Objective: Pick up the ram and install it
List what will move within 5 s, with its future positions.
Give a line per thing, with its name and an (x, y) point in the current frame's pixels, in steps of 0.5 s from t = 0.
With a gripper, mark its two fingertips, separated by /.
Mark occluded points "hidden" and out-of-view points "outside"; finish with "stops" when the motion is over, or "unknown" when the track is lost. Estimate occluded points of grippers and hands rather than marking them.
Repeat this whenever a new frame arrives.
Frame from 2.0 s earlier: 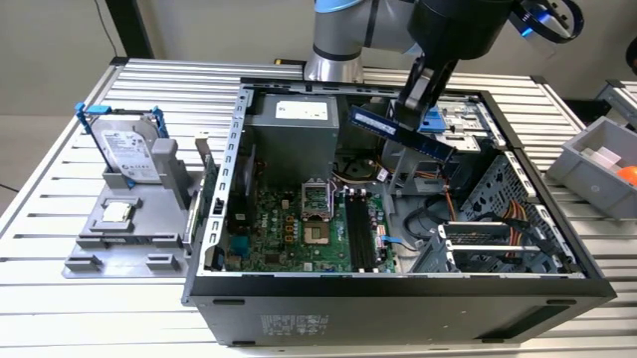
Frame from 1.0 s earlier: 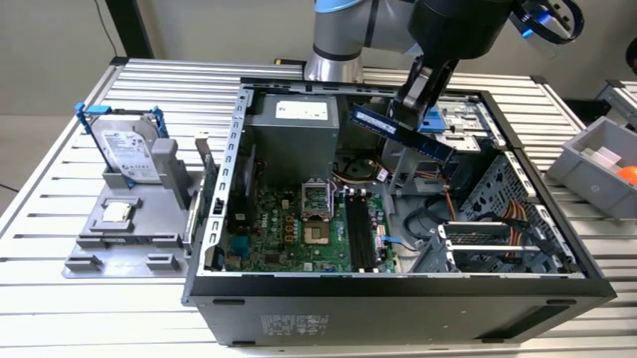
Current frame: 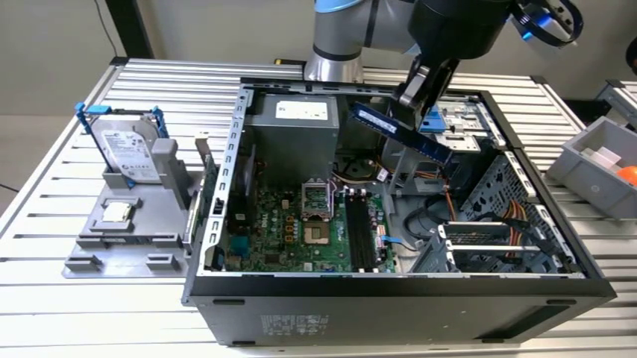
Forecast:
RAM stick: (402, 133) (404, 135) (405, 137) (407, 139) (408, 140) (410, 142) (411, 144) (412, 147) stops
gripper: (405, 135)/(405, 135) (406, 135)/(406, 135) (406, 136)/(406, 136) (407, 139)/(407, 139) (408, 140)/(408, 140) (409, 142)/(409, 142) (410, 143)/(410, 143) (411, 146)/(411, 146) (412, 149)/(412, 149) stops

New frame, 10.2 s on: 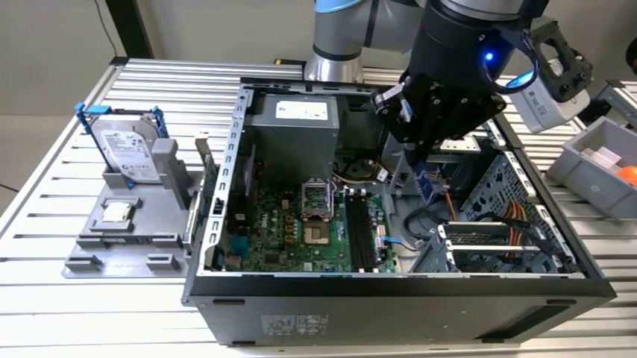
RAM stick: (417, 163) (416, 165) (414, 166) (412, 168) (411, 169) (410, 170) (409, 171) (409, 172) (407, 174) (405, 177) (402, 181)
gripper: (414, 159)/(414, 159) (413, 161)/(413, 161) (412, 163)/(412, 163) (411, 166)/(411, 166) (411, 167)/(411, 167) (409, 170)/(409, 170) (408, 171)/(408, 171) (408, 171)/(408, 171) (408, 172)/(408, 172) (405, 175)/(405, 175) (402, 179)/(402, 179)

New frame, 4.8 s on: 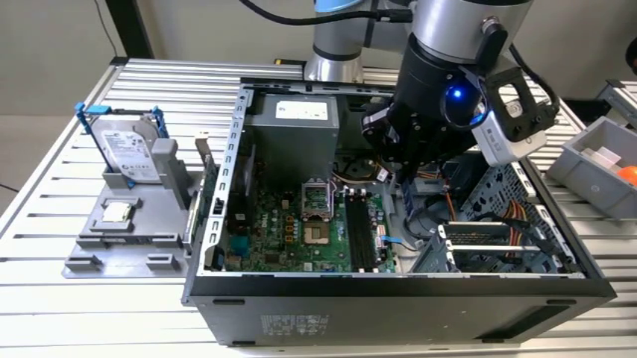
RAM stick: (403, 179) (401, 183) (399, 188) (397, 192) (395, 196) (394, 198) (392, 199) (390, 201) (388, 202) (386, 205) (384, 207)
gripper: (403, 178)/(403, 178) (402, 181)/(402, 181) (400, 185)/(400, 185) (398, 189)/(398, 189) (396, 193)/(396, 193) (395, 195)/(395, 195) (393, 196)/(393, 196) (391, 196)/(391, 196) (389, 199)/(389, 199) (387, 202)/(387, 202) (386, 204)/(386, 204)

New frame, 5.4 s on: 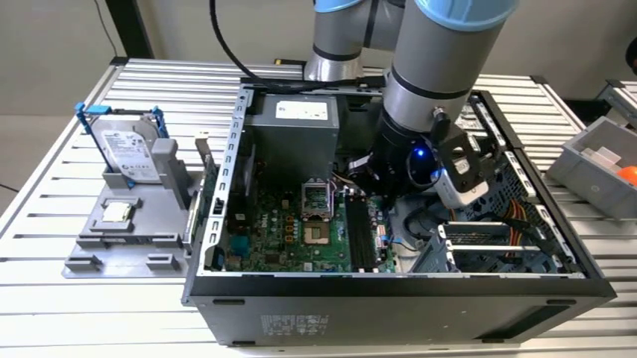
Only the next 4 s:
RAM stick: (382, 209) (381, 210) (379, 211) (377, 212) (376, 213) (377, 216) (377, 219) stops
gripper: (385, 206)/(385, 206) (383, 206)/(383, 206) (381, 208)/(381, 208) (381, 210)/(381, 210) (380, 211)/(380, 211) (381, 214)/(381, 214) (381, 217)/(381, 217) stops

